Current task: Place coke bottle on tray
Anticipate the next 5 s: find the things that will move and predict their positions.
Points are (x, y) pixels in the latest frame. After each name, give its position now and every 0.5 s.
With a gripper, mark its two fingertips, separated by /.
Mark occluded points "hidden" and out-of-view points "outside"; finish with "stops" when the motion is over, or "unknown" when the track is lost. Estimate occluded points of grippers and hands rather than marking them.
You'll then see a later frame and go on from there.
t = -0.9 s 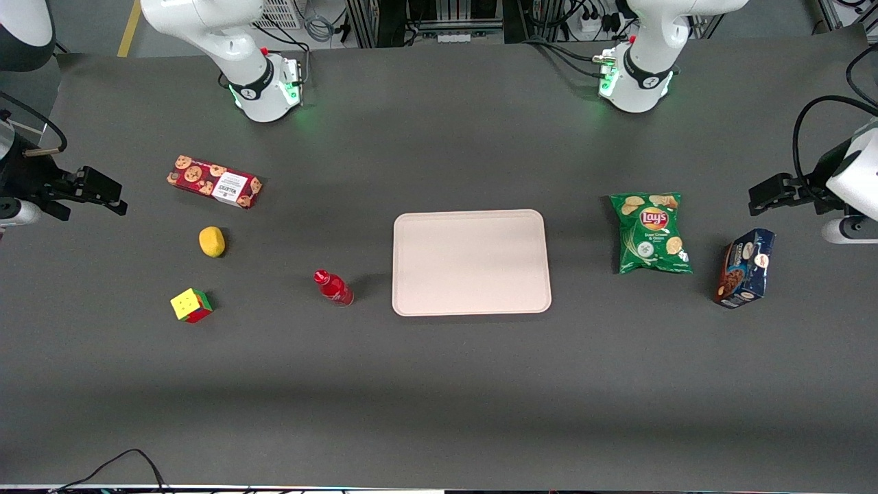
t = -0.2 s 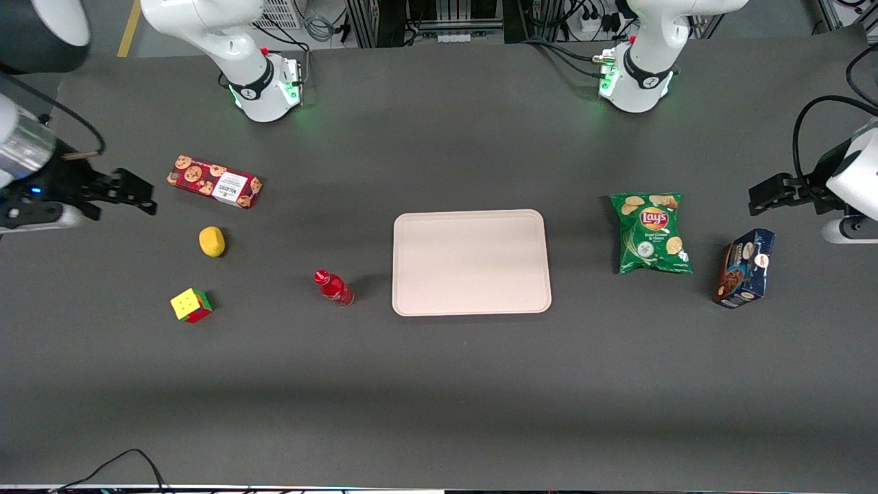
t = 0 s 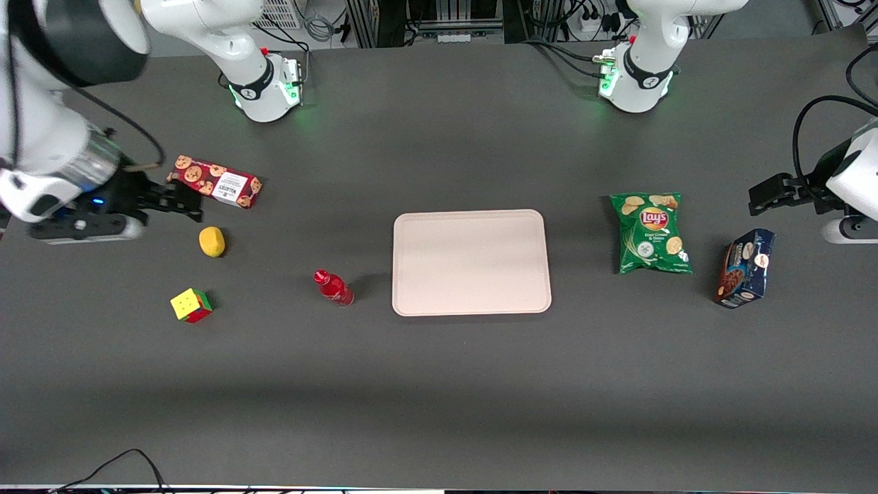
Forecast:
red coke bottle: (333, 288) (333, 288) (333, 288) (333, 288) (333, 288) (333, 288) (333, 288) (333, 288) (316, 270) (350, 244) (418, 254)
gripper: (150, 222)/(201, 218) (245, 258)/(292, 255) (293, 288)/(336, 284) (303, 288)/(343, 284) (304, 286)/(343, 282) (311, 284)/(336, 281) (316, 283)/(333, 281) (318, 283)/(331, 281) (292, 258)/(307, 256) (329, 222)/(346, 221) (409, 240)/(424, 239)

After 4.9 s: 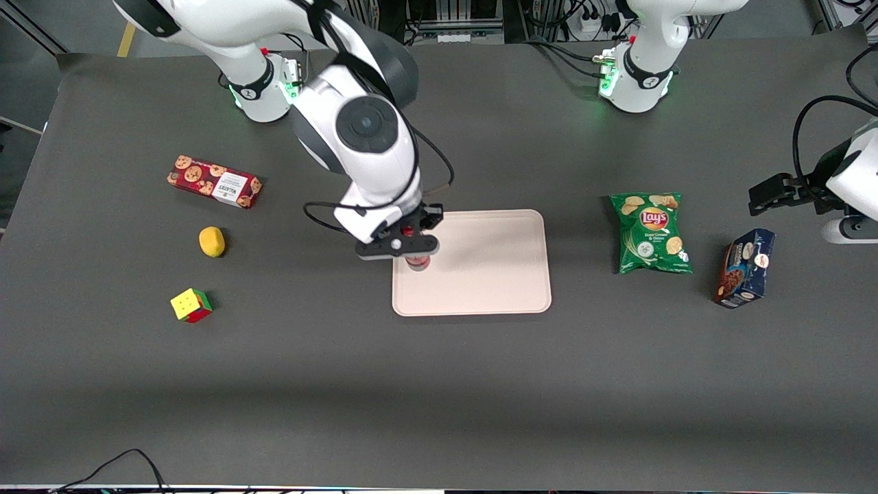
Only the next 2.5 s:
gripper: (404, 234)/(420, 233) (413, 262)/(428, 261) (412, 260)/(426, 259) (399, 261)/(440, 259) (346, 268)/(391, 270) (196, 233)/(246, 235)

